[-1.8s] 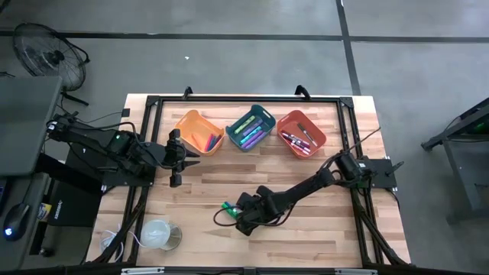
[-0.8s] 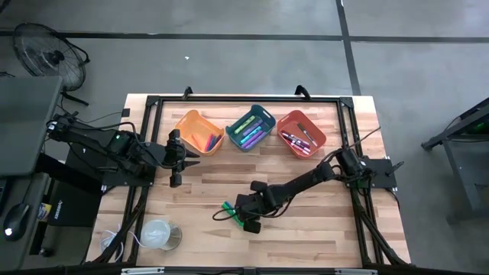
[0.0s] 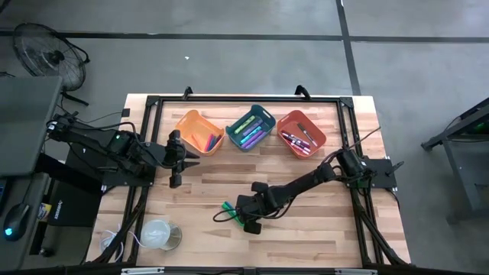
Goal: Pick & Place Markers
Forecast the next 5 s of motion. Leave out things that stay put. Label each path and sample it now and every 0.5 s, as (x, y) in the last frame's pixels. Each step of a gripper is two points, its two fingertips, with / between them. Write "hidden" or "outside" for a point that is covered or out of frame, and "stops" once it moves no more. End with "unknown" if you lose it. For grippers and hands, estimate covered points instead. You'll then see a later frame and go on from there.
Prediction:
yellow marker: hidden hidden (241, 161) (240, 139) (242, 126) (239, 122) (238, 121) (238, 121) (238, 121) (238, 121) (234, 119)
robot's left gripper: (200, 158)/(200, 162) (200, 158)/(201, 163) (207, 155)/(208, 160) (207, 135)/(208, 141) (221, 113)/(223, 126) (233, 112)/(235, 124) (234, 112)/(237, 123) (235, 117)/(236, 119) stops
robot's right gripper: (254, 214)/(254, 212) (247, 199)/(248, 197) (241, 170)/(242, 169) (239, 138)/(240, 136) (239, 127)/(240, 125) (237, 123)/(237, 121) (236, 124)/(237, 122) (237, 124)/(237, 122) (237, 125)/(237, 123) (237, 125)/(237, 123) (239, 125)/(242, 113)

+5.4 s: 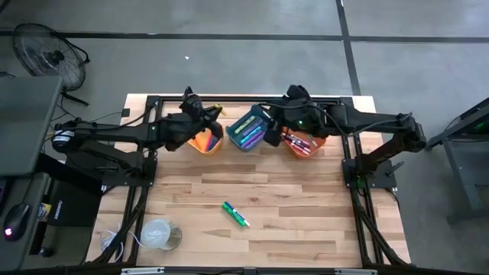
yellow marker: (220, 110) hidden hidden hidden hidden hidden (207, 141) stops
robot's left gripper: (221, 106)/(222, 106) (206, 119)/(207, 120) (205, 135)/(206, 136) (205, 138)/(208, 139) (205, 138)/(208, 139) (212, 132)/(215, 135) (204, 150)/(207, 155) (195, 174)/(196, 179) (193, 178)/(193, 183) stops
robot's right gripper: (260, 115)/(266, 104) (266, 117)/(272, 107) (266, 117)/(272, 107) (266, 119)/(271, 109) (265, 121)/(270, 111) (264, 130)/(269, 120) (260, 157)/(263, 147) (242, 206)/(245, 196) (234, 226)/(237, 216) (230, 223)/(233, 214) (233, 226)/(236, 217)

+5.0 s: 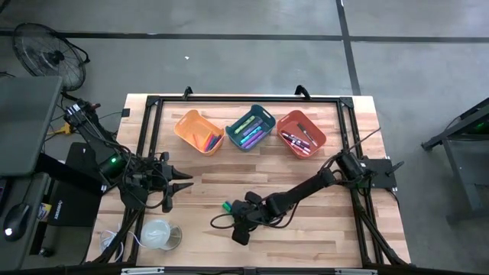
green marker: (233, 215) (232, 215) (234, 213) (235, 210) (235, 204) (235, 198) (244, 171) (247, 142) (248, 129) stops
white marker with blue cap: (238, 213) (242, 209) (247, 198) (253, 187) (260, 178) (267, 169) hidden (286, 154) stops
robot's left gripper: (193, 178)/(193, 183) (193, 178)/(193, 184) (193, 178)/(193, 184) (193, 178)/(193, 184) (193, 178)/(193, 184) (193, 178)/(193, 184) (193, 178)/(193, 183) (193, 174)/(194, 179) (192, 165)/(194, 170) stops
robot's right gripper: (233, 226)/(236, 217) (234, 226)/(237, 217) (237, 219)/(239, 211) (242, 214)/(243, 210) (242, 214)/(243, 211) (241, 205)/(242, 203) (247, 177)/(249, 174) (266, 151)/(266, 148) (264, 127)/(263, 124) stops

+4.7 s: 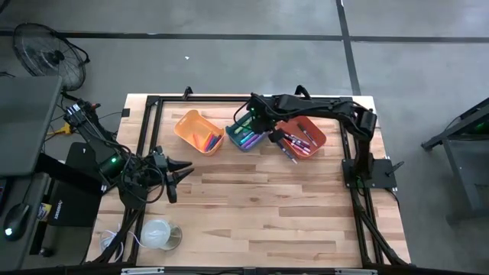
robot's right gripper: (261, 124)/(260, 122) (261, 127)/(259, 124) (266, 122)/(267, 116) (267, 146)/(270, 142) (276, 160)/(280, 156) (281, 161)/(281, 161) (287, 149)/(287, 149) (292, 143)/(292, 143) (295, 141)/(295, 141) (290, 151)/(290, 151) (284, 153)/(288, 148)

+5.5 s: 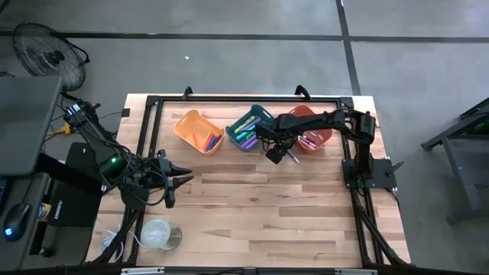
white marker with blue cap: (290, 152) (290, 152) (290, 152) (286, 156) (280, 163) (278, 165) (278, 167) (279, 170) hidden hidden (286, 161)
robot's right gripper: (285, 151)/(289, 146) (285, 150)/(289, 145) (285, 151)/(289, 146) (288, 160)/(291, 155) (282, 174)/(286, 169) (281, 174)/(285, 171) (284, 176)/(285, 176) (286, 178)/(287, 178) (291, 168)/(292, 168) (304, 150)/(305, 150) (301, 142)/(301, 142)

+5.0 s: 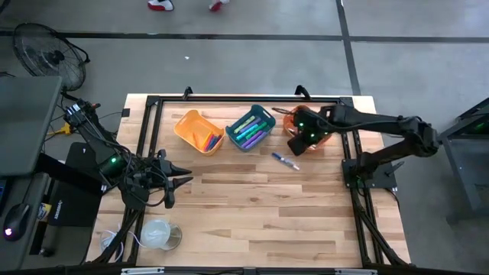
white marker with blue cap: (286, 161) (278, 177) (272, 192) (270, 200) (270, 202) (270, 201) (270, 201) (270, 201) hidden hidden hidden
robot's left gripper: (192, 173)/(193, 178) (192, 175)/(193, 180) (192, 181)/(193, 186) stops
robot's right gripper: (301, 142)/(301, 142) (286, 175)/(288, 172) (276, 198)/(279, 187) (278, 209)/(280, 199) (280, 211)/(281, 202) (280, 210)/(280, 205) (280, 208)/(280, 207) (279, 208)/(279, 207) (275, 203)/(275, 202) (287, 171)/(287, 171) (310, 137)/(310, 136)

